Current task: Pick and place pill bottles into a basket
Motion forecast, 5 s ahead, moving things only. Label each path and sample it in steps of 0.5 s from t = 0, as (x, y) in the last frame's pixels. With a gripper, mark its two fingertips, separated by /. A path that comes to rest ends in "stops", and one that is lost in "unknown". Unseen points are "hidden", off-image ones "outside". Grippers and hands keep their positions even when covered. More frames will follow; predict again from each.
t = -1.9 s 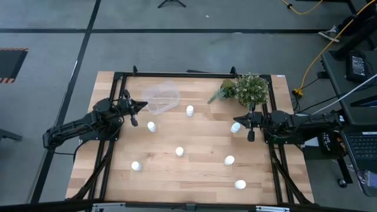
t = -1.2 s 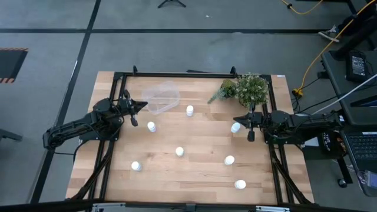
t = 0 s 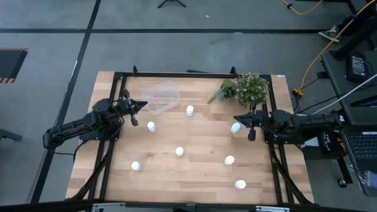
robot's right gripper: (234, 118)/(234, 118) (238, 117)/(238, 117) (245, 117)/(246, 117) (249, 125)/(249, 125) (248, 130)/(248, 130) (246, 130)/(248, 126) (246, 133)/(250, 124) (241, 137)/(245, 129) (237, 136)/(241, 128) (233, 133)/(238, 125) (232, 132)/(236, 124)

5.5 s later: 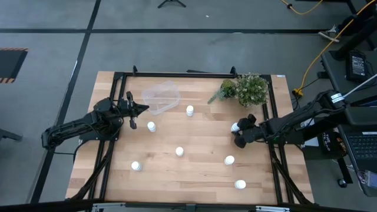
white pill bottle: (236, 128) (236, 128) (234, 129) (230, 131) (224, 126) (221, 117) (220, 116) (217, 116) (211, 115) (206, 115) (202, 115)
robot's left gripper: (149, 107)/(149, 107) (149, 107)/(149, 107) (149, 107)/(149, 107) (149, 107)/(149, 107) (149, 107)/(149, 107) (149, 105)/(149, 108) (148, 101)/(150, 109) (149, 99)/(151, 108) (159, 102)/(160, 111) (175, 105)/(176, 114) (191, 108)/(191, 117)
robot's right gripper: (232, 132)/(236, 124) (231, 133)/(235, 125) (231, 133)/(234, 128) (227, 137)/(228, 131) (221, 132)/(221, 126) (218, 122)/(218, 116) (217, 123)/(218, 117) (213, 123)/(213, 117) (207, 120)/(207, 114) (202, 120)/(202, 113) (198, 120)/(198, 113)

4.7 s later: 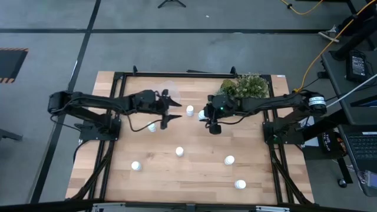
white pill bottle: (204, 115) (201, 115) (198, 115) (194, 114) (193, 112) (192, 112) (192, 111) (190, 110) (181, 99) (175, 93) (169, 89)
robot's left gripper: (183, 107)/(183, 116) (194, 107)/(194, 117) (194, 107)/(194, 116) (194, 107)/(194, 117) (194, 107)/(194, 117) (194, 107)/(194, 116) (194, 108)/(194, 114) (191, 107)/(192, 113) (182, 95)/(183, 101) (172, 86)/(175, 92) (168, 82)/(171, 87)
robot's right gripper: (200, 120)/(200, 114) (198, 120)/(197, 114) (196, 120)/(195, 113) (192, 119)/(191, 113) (190, 118)/(190, 112) (190, 118)/(189, 111) (190, 118)/(189, 111) (190, 119)/(189, 109) (198, 113)/(197, 108) (206, 114)/(206, 114) (207, 112)/(207, 112)

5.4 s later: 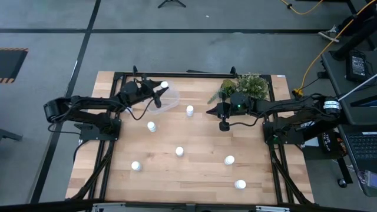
white pill bottle: (164, 85) (166, 86) (167, 87) (168, 88) (168, 88) (170, 91) stops
robot's left gripper: (165, 82)/(168, 87) (168, 84)/(172, 88) (169, 84)/(172, 88) (168, 85)/(171, 88) (167, 85)/(172, 89) (167, 85)/(172, 89) (170, 83)/(174, 87) (169, 89)/(172, 95) (166, 101)/(168, 108) (170, 106)/(172, 112) (169, 108)/(170, 114)

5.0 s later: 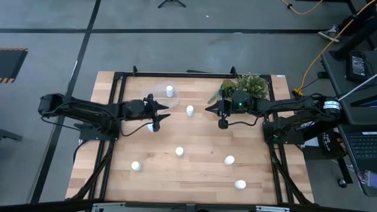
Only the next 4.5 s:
robot's left gripper: (169, 108)/(170, 114) (158, 114)/(159, 121) (152, 118)/(153, 124) (151, 119)/(152, 125) (151, 121)/(152, 127) (151, 122)/(152, 128) (152, 122)/(153, 128) (153, 122)/(155, 129) stops

